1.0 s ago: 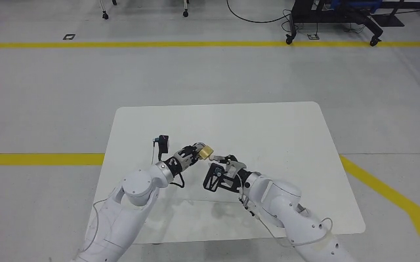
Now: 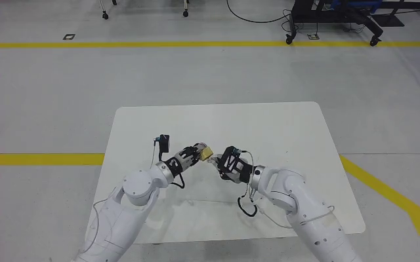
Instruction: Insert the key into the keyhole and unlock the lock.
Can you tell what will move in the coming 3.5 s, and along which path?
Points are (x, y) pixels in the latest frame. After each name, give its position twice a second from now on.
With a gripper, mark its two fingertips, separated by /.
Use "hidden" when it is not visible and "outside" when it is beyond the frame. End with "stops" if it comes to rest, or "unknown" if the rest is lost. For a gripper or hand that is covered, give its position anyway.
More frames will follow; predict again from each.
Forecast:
brass padlock: (204, 151) (203, 151) (204, 151) (204, 151) (205, 151) (209, 156) (211, 169) (213, 179)
small silver key: (210, 160) (209, 159) (211, 159) (212, 157) (215, 156) (217, 161) (218, 176) (219, 189)
robot's left gripper: (205, 145)/(206, 145) (204, 145)/(204, 144) (205, 145)/(205, 145) (205, 145)/(205, 145) (204, 145)/(204, 144) (209, 153)/(209, 153) (210, 176)/(217, 174) (177, 144)/(192, 130)
robot's right gripper: (210, 161)/(210, 161) (210, 164)/(216, 154) (207, 166)/(212, 155) (207, 160)/(208, 160) (214, 157)/(214, 157) (229, 154)/(246, 135) (236, 155)/(264, 126) (239, 153)/(268, 125)

